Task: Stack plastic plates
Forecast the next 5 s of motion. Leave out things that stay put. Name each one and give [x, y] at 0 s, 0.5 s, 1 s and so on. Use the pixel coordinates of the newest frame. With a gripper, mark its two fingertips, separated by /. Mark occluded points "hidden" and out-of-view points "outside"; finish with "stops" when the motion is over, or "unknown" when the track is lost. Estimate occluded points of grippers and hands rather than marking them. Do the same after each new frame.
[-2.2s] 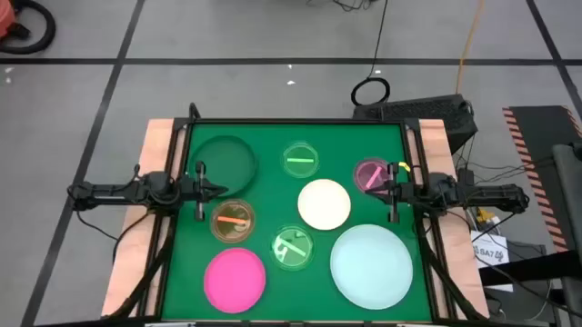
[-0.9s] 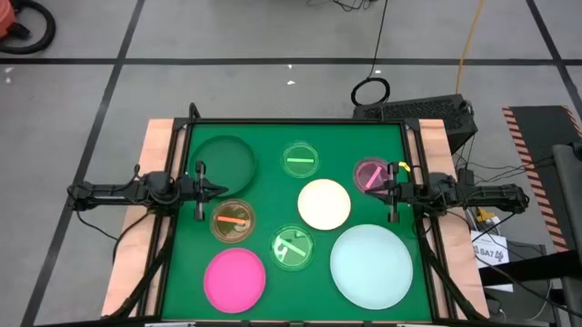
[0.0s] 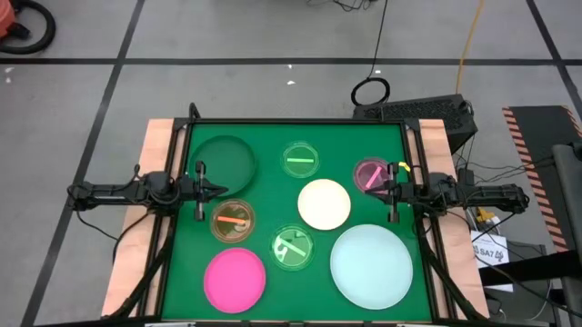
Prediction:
robot's left gripper: [228, 191]/[228, 191] [228, 191]/[228, 191] [228, 191]/[228, 191] [228, 190]/[228, 191] [228, 190]/[228, 190] [228, 186]/[228, 186] [220, 172]/[220, 172] [228, 152]/[229, 154] [240, 158]/[241, 161] [240, 177]/[241, 181] [242, 178]/[247, 187]
robot's right gripper: [365, 192]/[365, 191] [365, 192]/[365, 191] [367, 190]/[367, 189] [372, 179]/[372, 179] [368, 165]/[368, 165] [353, 173]/[353, 173] [343, 182]/[343, 182] stops

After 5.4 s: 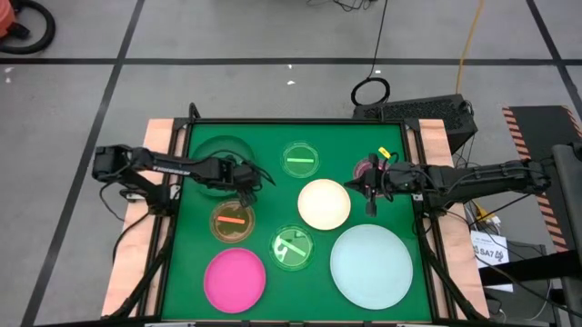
dark green plate: [224, 166] [226, 164] [231, 159] [247, 157] [276, 148] [302, 167] [315, 196] [318, 206] [316, 212] [327, 213] [349, 233]
robot's left gripper: [244, 177]/[249, 186] [247, 181]/[250, 187] [248, 182]/[249, 182] [259, 182]/[259, 183] [277, 180]/[277, 181] [288, 201]/[287, 202] [296, 228]/[296, 228] [298, 237]/[298, 238] [298, 242]/[298, 243] [311, 228]/[308, 241] [309, 234]/[308, 251]
robot's right gripper: [343, 184]/[343, 184] [343, 184]/[343, 184] [343, 184]/[343, 183] [343, 184]/[343, 183] [346, 189]/[346, 189] [364, 199]/[364, 199] [354, 228]/[353, 225] [346, 243]/[342, 228] [342, 242]/[340, 234] [345, 243]/[345, 242] [363, 263]/[363, 262]

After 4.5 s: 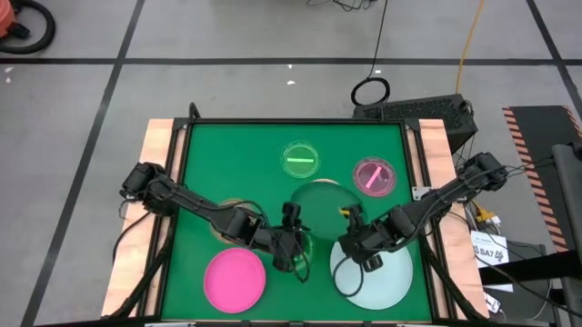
dark green plate: [327, 213] [349, 233] [369, 250] [375, 255] [374, 256] [372, 259] stops
robot's left gripper: [311, 228]/[308, 241] [309, 234]/[308, 251] [304, 234]/[304, 249] [305, 234]/[305, 249] [306, 235]/[307, 250] [306, 237]/[307, 252] [306, 238]/[307, 252] [302, 250]/[302, 265] [285, 282]/[286, 299] [263, 312]/outside [251, 314]/outside
robot's right gripper: [345, 243]/[345, 242] [363, 263]/[363, 262] [385, 283]/[385, 282] [387, 287]/[386, 287] [383, 293]/[383, 292] [379, 299]/[379, 297] [380, 306]/[379, 294] [378, 304]/[377, 293] [358, 302]/[358, 292] [350, 310]/[349, 299] [344, 305]/[343, 294]

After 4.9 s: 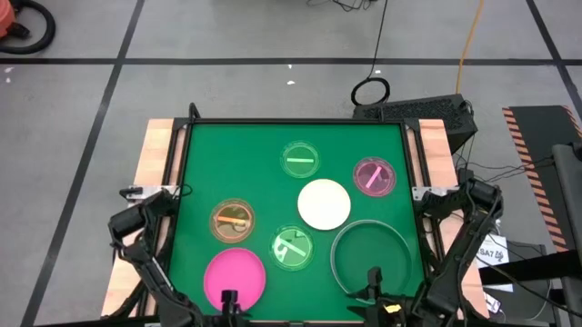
pink plate: [235, 280] [234, 277] [234, 272] [234, 272] [234, 272] [234, 272] [234, 272] [240, 271] [266, 269] [300, 267] [336, 268]
robot's left gripper: [252, 318]/outside [250, 310]/[251, 325] [250, 310]/[250, 322] [249, 317]/[249, 317] [251, 310]/[251, 312] [246, 299]/[248, 309] [244, 296]/[246, 303] [249, 300]/[249, 301] [266, 306]/[266, 307] [295, 299]/[295, 300] [321, 297]/[321, 297]
robot's right gripper: [346, 307]/[345, 296] [342, 303]/[341, 292] [342, 303]/[341, 292] [342, 303]/[341, 292] [342, 303]/[341, 292] [342, 303]/[341, 292] [342, 303]/[341, 292] [342, 303]/[341, 292] [340, 307]/[339, 296] [353, 314]/[351, 303] [361, 311]/[359, 301]

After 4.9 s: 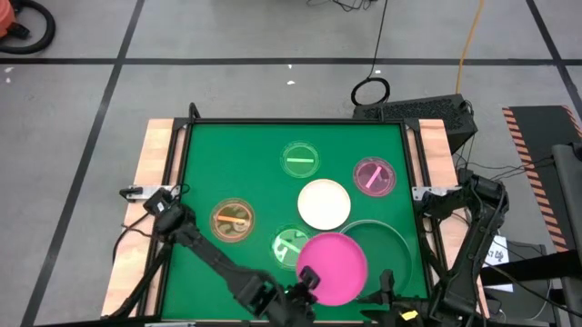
pink plate: [332, 269] [351, 264] [366, 257] stops
robot's left gripper: [318, 299]/[318, 299] [332, 290]/[332, 291] [345, 280]/[345, 281] [351, 280]/[350, 281] [356, 275]/[353, 280] [348, 260]/[344, 266] [344, 248]/[340, 254] [345, 249]/[341, 253] [349, 251]/[346, 256] [336, 248]/[333, 254] [338, 246]/[336, 252]
robot's right gripper: [360, 312]/[358, 302] [365, 302]/[363, 291] [364, 292]/[363, 282] [364, 291]/[363, 281] [364, 291]/[363, 281] [364, 289]/[363, 279] [365, 287]/[364, 277] [365, 287]/[364, 277] [367, 279]/[367, 269] [376, 269]/[378, 262] [388, 269]/[389, 266]

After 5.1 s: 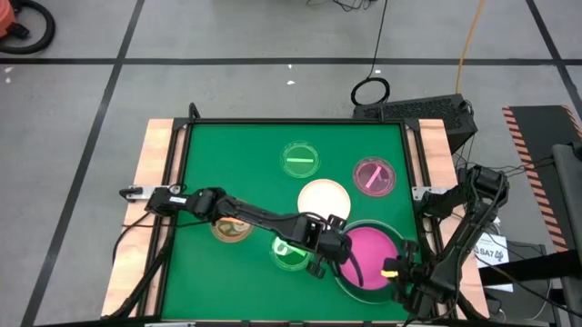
robot's left gripper: [339, 247]/[336, 253] [340, 247]/[337, 253] [333, 234]/[330, 239] [326, 222]/[325, 227] [318, 218]/[316, 223] [313, 184]/[312, 190] [309, 202]/[308, 208] [309, 209]/[307, 215] [312, 213]/[310, 221] [308, 209]/[304, 219] [302, 205]/[297, 212]
robot's right gripper: [390, 270]/[391, 268] [395, 271]/[395, 271] [383, 274]/[383, 273] [379, 264]/[379, 263] [381, 256]/[381, 255] [380, 249]/[380, 248] [376, 236]/[376, 235] [371, 235]/[372, 234] [354, 239]/[354, 239] stops

